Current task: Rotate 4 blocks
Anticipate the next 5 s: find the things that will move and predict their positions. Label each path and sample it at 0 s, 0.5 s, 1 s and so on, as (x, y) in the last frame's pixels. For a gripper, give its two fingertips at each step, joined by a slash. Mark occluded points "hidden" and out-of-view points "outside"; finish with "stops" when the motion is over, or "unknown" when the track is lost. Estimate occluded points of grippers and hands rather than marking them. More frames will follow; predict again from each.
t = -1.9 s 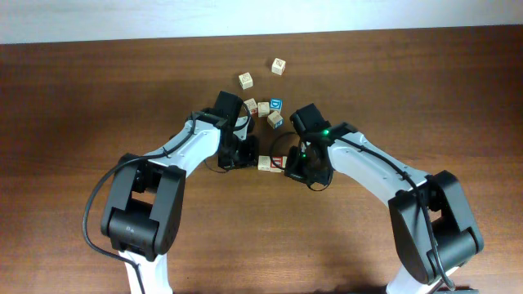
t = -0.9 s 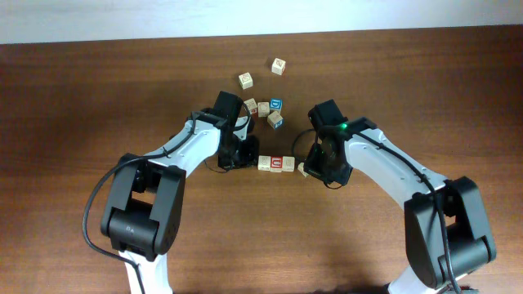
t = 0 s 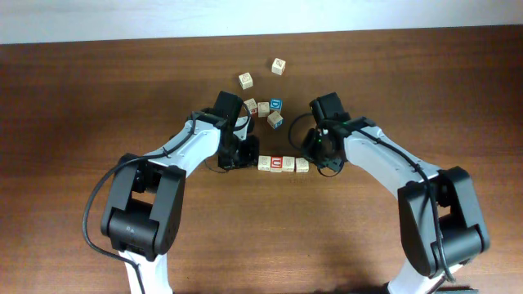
robot's right gripper: (310, 157)/(311, 157) (316, 164)/(316, 164) (288, 145)/(288, 145) (285, 154)/(285, 154) (294, 145)/(294, 145) (319, 160)/(319, 160) (312, 167)/(312, 167) (312, 166)/(312, 166) (308, 165)/(309, 165) (309, 168)/(309, 169) (313, 172)/(313, 172)

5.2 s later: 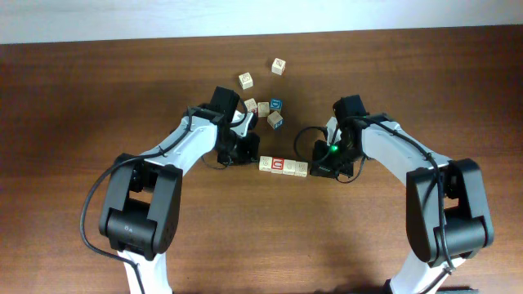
plain wooden letter block: (266, 164) (266, 163) (265, 162) (261, 161) (256, 158) (256, 158) (257, 159) (263, 161) stops
red U block: (277, 166) (279, 164) (277, 162) (272, 160) (265, 157) stops
plain wooden letter block: (289, 167) (291, 166) (289, 163) (284, 160) (275, 155) (273, 154) (269, 153) (266, 151) stops
green R block: (302, 169) (302, 167) (301, 165) (296, 161) (286, 154) (283, 151) (276, 149) (269, 147) (267, 146) stops
robot's left gripper: (260, 161)/(260, 161) (261, 162)/(261, 162) (259, 162)/(259, 162) (256, 161)/(256, 161) (252, 160)/(252, 160) (251, 160)/(251, 160) (251, 161)/(251, 161) (259, 164)/(259, 164) (235, 154)/(235, 154) stops
robot's right gripper: (311, 173)/(311, 173) (310, 169)/(310, 169) (307, 168)/(307, 169) (301, 161)/(301, 161) (292, 153)/(293, 153) (287, 150)/(287, 151) (277, 148)/(277, 148) (267, 150)/(267, 150) (266, 146)/(266, 146) (265, 142)/(265, 142) (266, 139)/(267, 139)

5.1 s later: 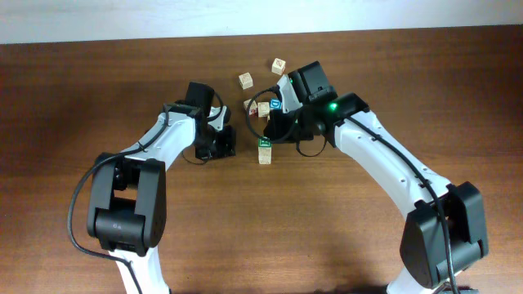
robot's left gripper: (235, 154)/(235, 154) (216, 108)/(216, 108) (136, 86)/(185, 85) (135, 86)/(185, 85) (135, 87)/(185, 85) (135, 86)/(185, 85) (135, 86)/(184, 85) (111, 145)/(163, 145) (126, 185)/(173, 185) stops
robot's right gripper: (265, 133)/(266, 133) (316, 68)/(362, 65) (428, 106)/(490, 113) (413, 86)/(474, 81) (365, 171)/(410, 161) (359, 181)/(401, 172) stops

